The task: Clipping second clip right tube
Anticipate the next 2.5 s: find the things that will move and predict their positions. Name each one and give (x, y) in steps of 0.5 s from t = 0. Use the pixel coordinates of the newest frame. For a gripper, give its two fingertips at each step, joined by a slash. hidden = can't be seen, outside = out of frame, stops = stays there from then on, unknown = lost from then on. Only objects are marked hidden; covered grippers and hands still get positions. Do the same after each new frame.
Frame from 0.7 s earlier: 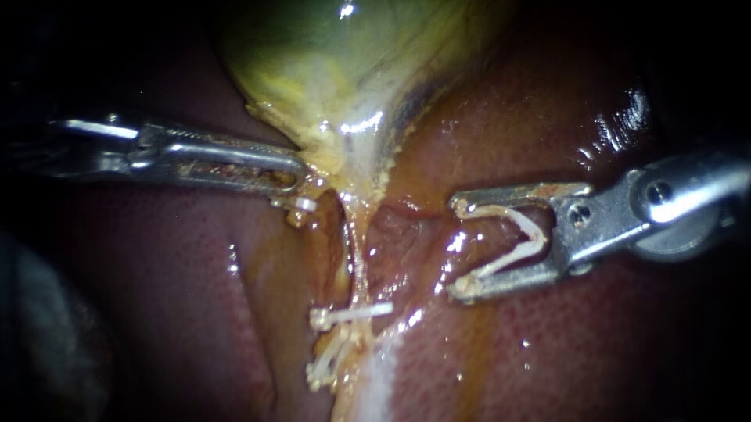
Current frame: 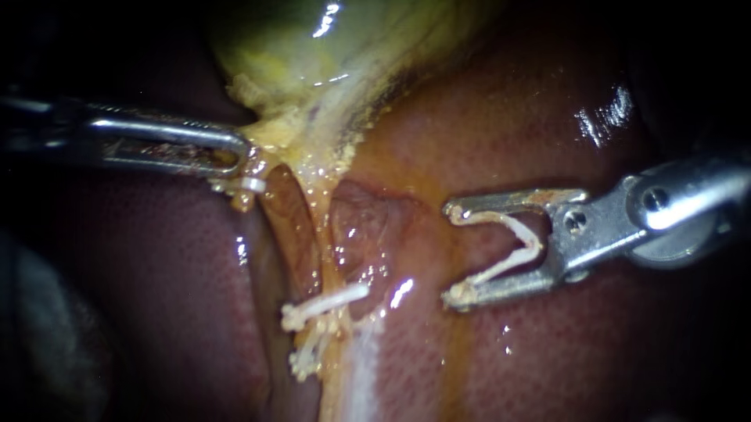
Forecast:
white surgical clip: (494, 254) (429, 265) (367, 273) (334, 285) (320, 299) (306, 313)
thin tissue tube: (327, 258) (327, 258) (318, 260) (313, 262) (310, 264) (307, 266)
right gripper: (446, 211)/(446, 300) (387, 232)/(377, 311) (339, 243)/(313, 311) (306, 260)/(280, 316) (284, 281)/(266, 324) (262, 302)/(253, 331)

